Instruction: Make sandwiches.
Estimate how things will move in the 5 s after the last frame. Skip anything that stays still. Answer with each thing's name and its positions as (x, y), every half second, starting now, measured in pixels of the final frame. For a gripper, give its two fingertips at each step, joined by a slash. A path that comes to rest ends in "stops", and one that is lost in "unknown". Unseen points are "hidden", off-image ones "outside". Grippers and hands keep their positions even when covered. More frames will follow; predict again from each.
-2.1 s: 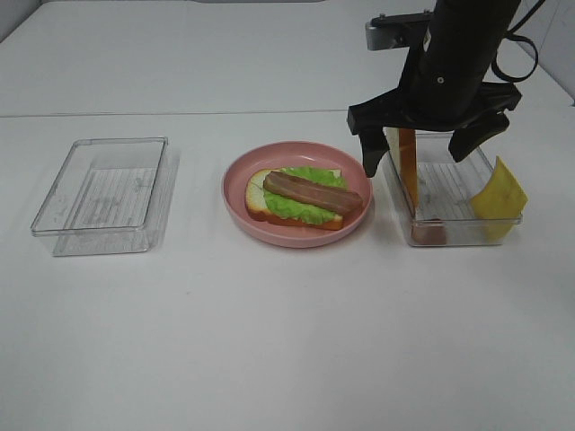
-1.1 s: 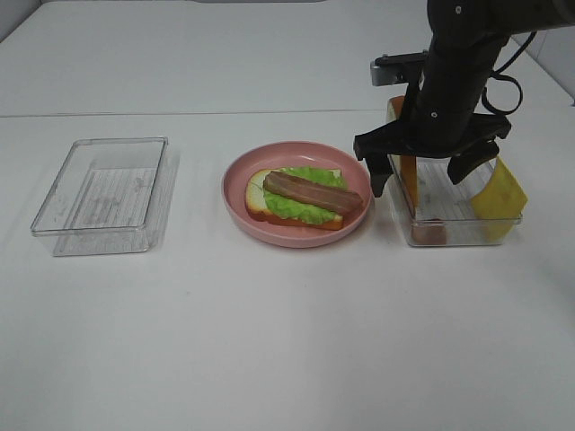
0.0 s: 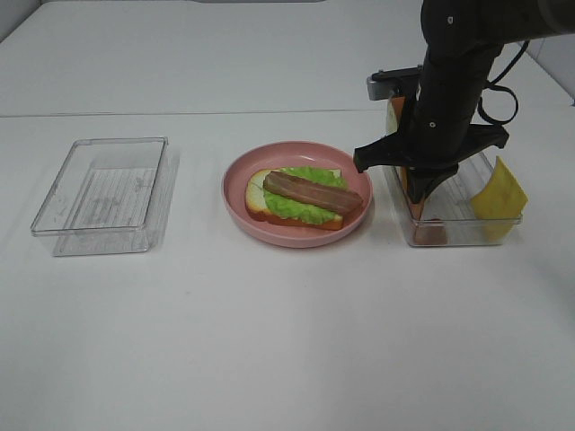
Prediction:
bacon strip: (425, 223) (450, 176) (428, 163) (308, 150) (279, 153) (273, 159) (268, 166) (278, 167) (284, 173) (288, 180) (288, 180)
black robot gripper: (414, 203)/(419, 202) (452, 154)/(457, 153) (432, 138)/(437, 137) (309, 129)/(315, 128) (284, 135)/(289, 133) (284, 145)/(289, 143) (284, 155)/(289, 152) (293, 149)/(299, 146) (293, 151)/(311, 137) (291, 144)/(320, 120) (291, 91)/(310, 66)

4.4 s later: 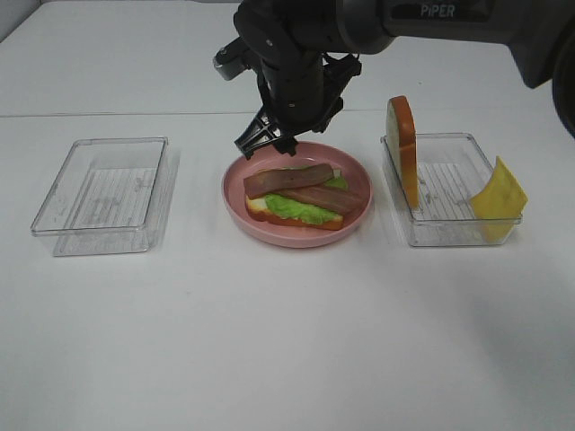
black robot gripper: (291, 154)/(322, 131) (291, 102)/(312, 77) (291, 49)/(301, 22) (370, 85)/(412, 61) (462, 133)/(540, 114) (474, 173)/(559, 158) (467, 184)/(548, 175) (474, 193)/(550, 191) (479, 203)/(535, 201) (503, 200)/(509, 199) (505, 196)/(510, 195)

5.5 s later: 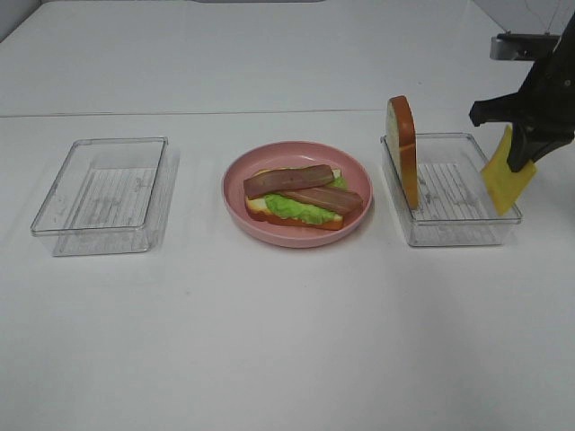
yellow cheese slice: (508, 171) (490, 96) (415, 78) (332, 128) (281, 163) (277, 188) (296, 185) (301, 184) stops
black robot gripper: (513, 171)/(518, 171) (497, 97)/(502, 95) (422, 79)/(427, 77) (338, 127)/(343, 125) (284, 163)/(289, 160) (285, 184)/(290, 181) (307, 177)/(313, 171) (284, 191)/(339, 156) (292, 84)/(362, 40) (334, 39)/(400, 11) (355, 91)/(423, 66)

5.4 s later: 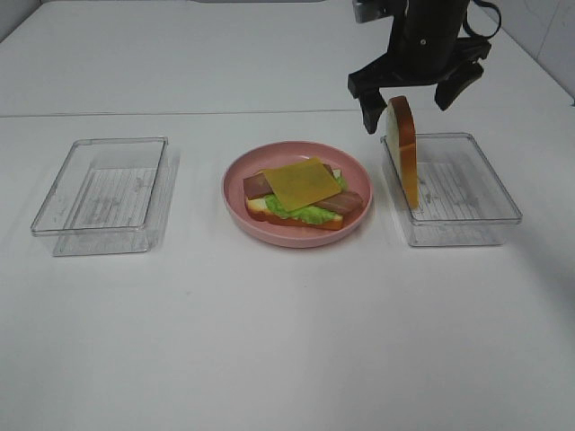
white bread slice: (402, 154) (409, 121) (416, 88) (419, 59) (363, 88) (308, 117) (274, 152) (281, 165) (296, 174) (298, 180) (298, 182)
black robot gripper: (371, 133)/(442, 110) (386, 102)/(441, 83) (402, 70)/(440, 57) (413, 43)/(435, 34) (361, 70)/(385, 61) (309, 98)/(335, 87) (277, 132)/(304, 121) (284, 146)/(313, 136) (288, 154)/(348, 151) (327, 77)/(392, 65) (414, 29)/(485, 13)

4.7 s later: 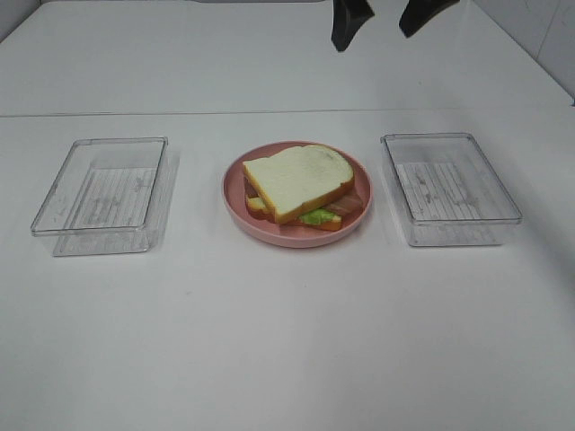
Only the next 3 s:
black robot gripper: (341, 51)/(407, 36) (451, 17)/(524, 2) outside outside outside outside outside

